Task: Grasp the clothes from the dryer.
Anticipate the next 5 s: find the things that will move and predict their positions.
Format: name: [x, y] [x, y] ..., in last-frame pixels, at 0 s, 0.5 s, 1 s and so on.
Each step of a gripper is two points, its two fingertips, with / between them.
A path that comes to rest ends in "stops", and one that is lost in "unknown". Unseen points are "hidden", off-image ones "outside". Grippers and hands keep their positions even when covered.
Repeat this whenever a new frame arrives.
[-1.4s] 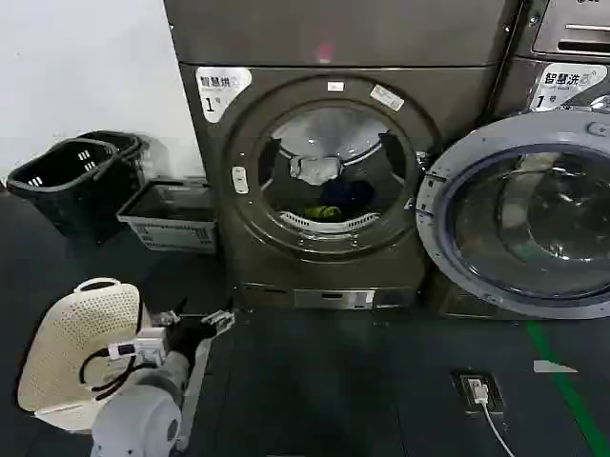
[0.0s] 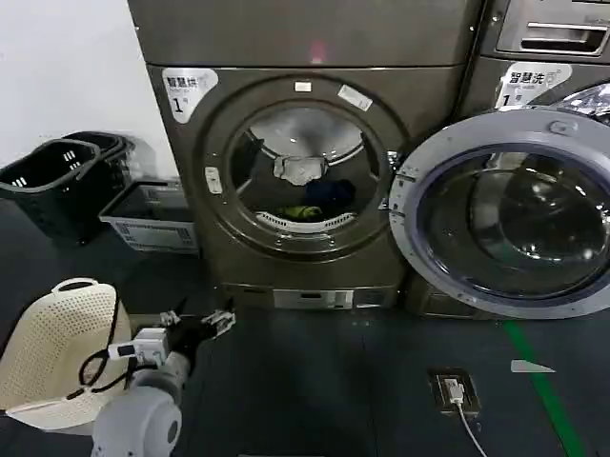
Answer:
yellow cloth: [301, 214] [294, 214] [280, 214] [271, 214] [267, 219] [265, 230] [264, 242] [263, 257] [260, 273] [258, 292] [255, 310]
robot's left gripper: [187, 292]/[223, 291] [185, 291]/[221, 289] [186, 292]/[222, 291] [185, 291]/[221, 290] [187, 292]/[223, 291] [189, 293]/[225, 292] [191, 293]/[227, 292] [193, 295]/[229, 295] [192, 295]/[228, 294] [197, 293]/[232, 293] [206, 288]/[240, 289]

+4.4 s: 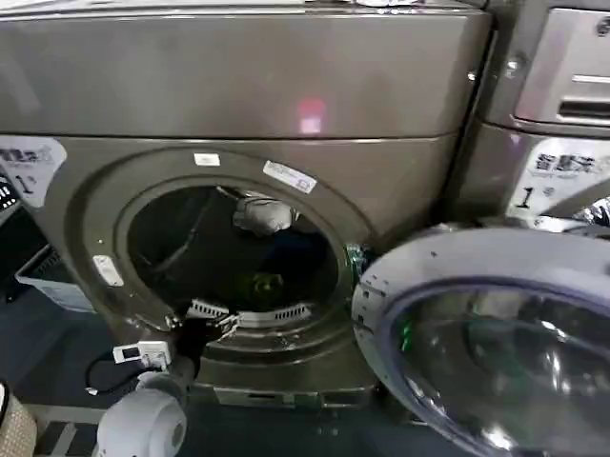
yellow cloth: [259, 288] [255, 308] [254, 314] [254, 316] [254, 316] [254, 316] [254, 316] hidden [277, 284] [266, 275] [255, 265]
robot's left gripper: [196, 294]/[231, 293] [204, 291]/[238, 292] [218, 261]/[250, 268] [239, 258]/[254, 285] [250, 258]/[249, 288] [260, 276]/[256, 306] [260, 294]/[257, 323] [258, 315]/[258, 315] [266, 310]/[266, 310] [272, 233]/[272, 233] [235, 199]/[235, 199]

